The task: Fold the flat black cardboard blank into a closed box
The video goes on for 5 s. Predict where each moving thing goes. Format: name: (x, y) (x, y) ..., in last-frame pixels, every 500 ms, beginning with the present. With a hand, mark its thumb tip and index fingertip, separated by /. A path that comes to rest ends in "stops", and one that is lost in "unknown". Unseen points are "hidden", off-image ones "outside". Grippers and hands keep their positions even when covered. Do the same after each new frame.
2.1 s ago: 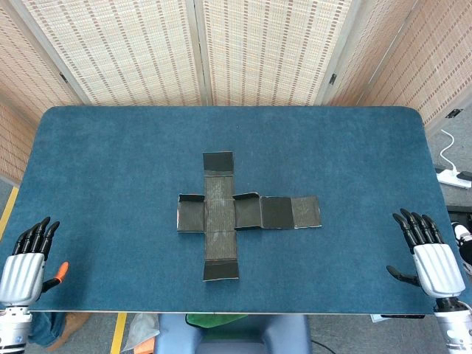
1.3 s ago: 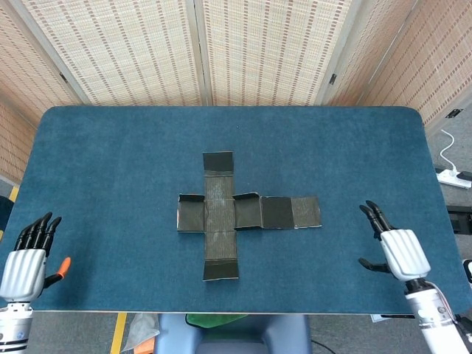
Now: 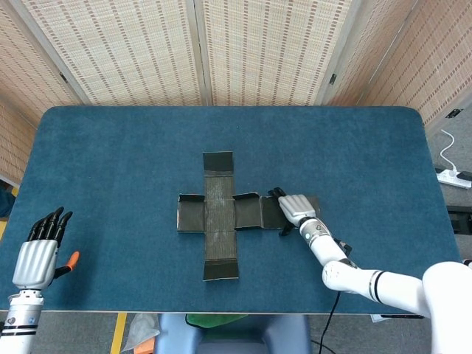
black cardboard box: (236, 215) (236, 215) (235, 215) (231, 223) (226, 229) (223, 230) (223, 228) (222, 225) (218, 224) (213, 225) (210, 227)
left robot hand: (78, 252)/(72, 212) (76, 253)/(70, 214) (77, 252)/(71, 213) (94, 234)/(92, 198) (128, 220)/(131, 186) (152, 226)/(157, 187) (170, 237)/(178, 193) (185, 244)/(196, 200) (194, 250)/(204, 207) (199, 256)/(204, 213) (200, 259)/(201, 218)
right robot hand: (280, 235)/(269, 192) (273, 231)/(262, 193) (276, 229)/(266, 195) (269, 231)/(257, 198) (264, 232)/(250, 201) (261, 232)/(247, 202) (258, 230)/(243, 200) (244, 226)/(231, 199) (227, 226)/(214, 201) (214, 227)/(201, 206) (212, 224)/(198, 202)

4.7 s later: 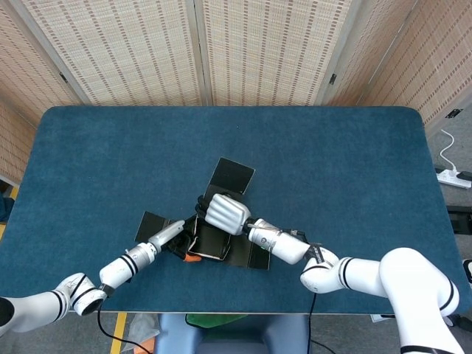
black cardboard box: (211, 226) (210, 227) (206, 224) (190, 208) (180, 194) (185, 200) (191, 208) (194, 213) (198, 219) (200, 226) (199, 228)
left robot hand: (201, 259)/(202, 216) (199, 259)/(200, 220) (194, 255)/(190, 218) (177, 235)/(171, 206) (168, 222)/(161, 196) (176, 234)/(170, 202) (184, 245)/(179, 209) (188, 250)/(183, 212) (192, 255)/(188, 217) (193, 261)/(193, 223) (193, 264)/(193, 225)
right robot hand: (210, 227)/(197, 207) (213, 222)/(199, 198) (246, 222)/(223, 187) (284, 221)/(274, 173) (266, 219)/(267, 166) (238, 216)/(234, 162) (225, 221)/(210, 175) (218, 228)/(194, 197) (214, 238)/(187, 219) (212, 251)/(197, 238) (212, 255)/(201, 245)

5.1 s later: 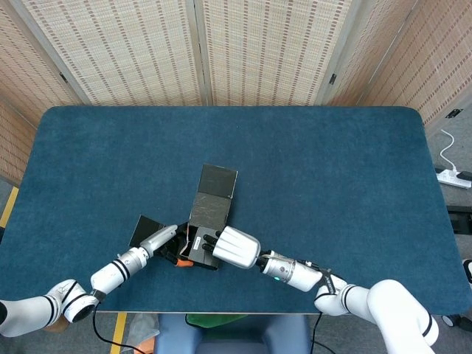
black cardboard box: (199, 228) (201, 227) (202, 227) (203, 227) (203, 228) (204, 229) (204, 228) (206, 223) (211, 221) stops
left robot hand: (193, 264)/(193, 225) (194, 265)/(195, 224) (196, 265)/(197, 224) (197, 265)/(198, 224) (199, 265)/(198, 225) (199, 266)/(199, 226) (199, 265)/(198, 225) (198, 259)/(199, 222) (195, 256)/(199, 211) (181, 253)/(181, 204) (173, 254)/(172, 204)
right robot hand: (212, 256)/(202, 246) (211, 257)/(202, 248) (210, 258)/(202, 249) (211, 257)/(203, 248) (217, 259)/(207, 249) (219, 261)/(210, 252) (218, 260)/(210, 251) (223, 255)/(215, 246) (229, 242)/(206, 221) (262, 263)/(249, 214) (238, 257)/(240, 210)

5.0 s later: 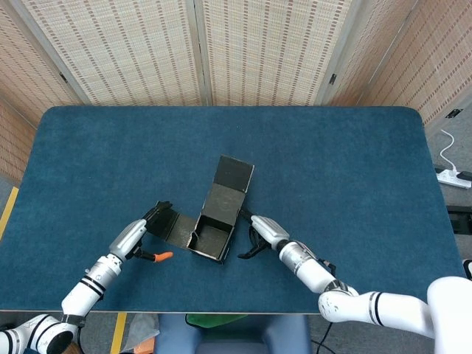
black cardboard box: (209, 219) (202, 215) (202, 215) (201, 214) (197, 206) (198, 187) (202, 189) (207, 205) (204, 216) (205, 218) (208, 218)
left robot hand: (173, 254)/(172, 204) (169, 254)/(167, 204) (171, 256)/(169, 206) (168, 255)/(166, 205) (165, 260)/(165, 214) (169, 278)/(172, 252) (177, 260)/(173, 236) (176, 234)/(175, 211) (176, 230)/(182, 211) (183, 235)/(194, 221) (189, 239)/(202, 229)
right robot hand: (238, 257)/(240, 210) (232, 243)/(230, 200) (230, 256)/(231, 210) (221, 257)/(229, 211) (212, 248)/(224, 207) (210, 227)/(227, 191) (216, 229)/(232, 192) (220, 246)/(233, 206) (217, 259)/(226, 219) stops

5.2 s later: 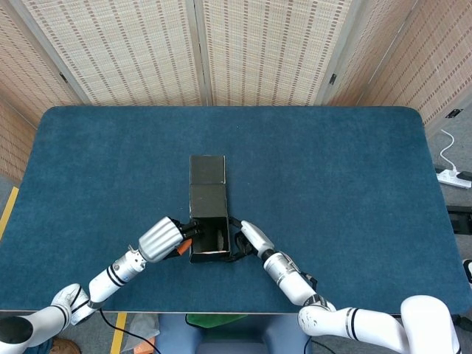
black cardboard box: (209, 218) (210, 221) (208, 220) (208, 216) (210, 209) (209, 207) (211, 209) (211, 208) (211, 207) (210, 207) (208, 211)
left robot hand: (191, 240)/(204, 231) (190, 251)/(204, 241) (189, 250)/(202, 241) (187, 249)/(201, 232) (184, 249)/(199, 214) (175, 249)/(180, 204) (177, 250)/(179, 205) (189, 246)/(188, 202) (201, 247)/(197, 205) (202, 250)/(196, 211) (198, 255)/(192, 214)
right robot hand: (221, 259)/(227, 218) (222, 262)/(228, 221) (221, 261)/(226, 220) (221, 258)/(227, 217) (222, 253)/(230, 211) (219, 256)/(227, 209) (227, 257)/(232, 209) (242, 241)/(247, 188) (250, 229)/(258, 177) (250, 224)/(259, 180) (236, 208)/(242, 174)

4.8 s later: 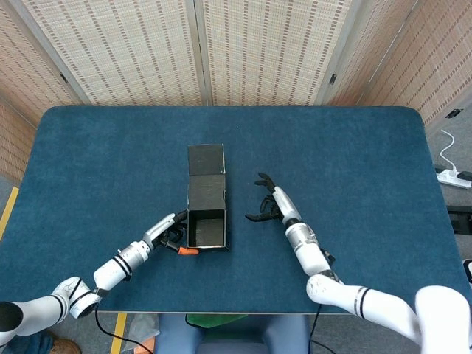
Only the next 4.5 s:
black cardboard box: (207, 207) (209, 218) (203, 244) (202, 240) (202, 237) (201, 230) (201, 223) (202, 226) stops
left robot hand: (198, 252)/(192, 212) (198, 261)/(194, 218) (186, 253)/(195, 212) (186, 253)/(192, 209) (184, 251)/(186, 206) (168, 242)/(173, 196) (163, 240)/(166, 192) (127, 235)/(122, 188) (93, 241)/(82, 195) (74, 256)/(60, 209)
right robot hand: (246, 216)/(255, 182) (216, 193)/(215, 158) (196, 236)/(193, 208) (204, 244)/(191, 202) (209, 248)/(190, 205) (211, 247)/(194, 222) (214, 243)/(201, 222) (265, 222)/(254, 200) (330, 222)/(323, 193) (381, 240)/(380, 203)

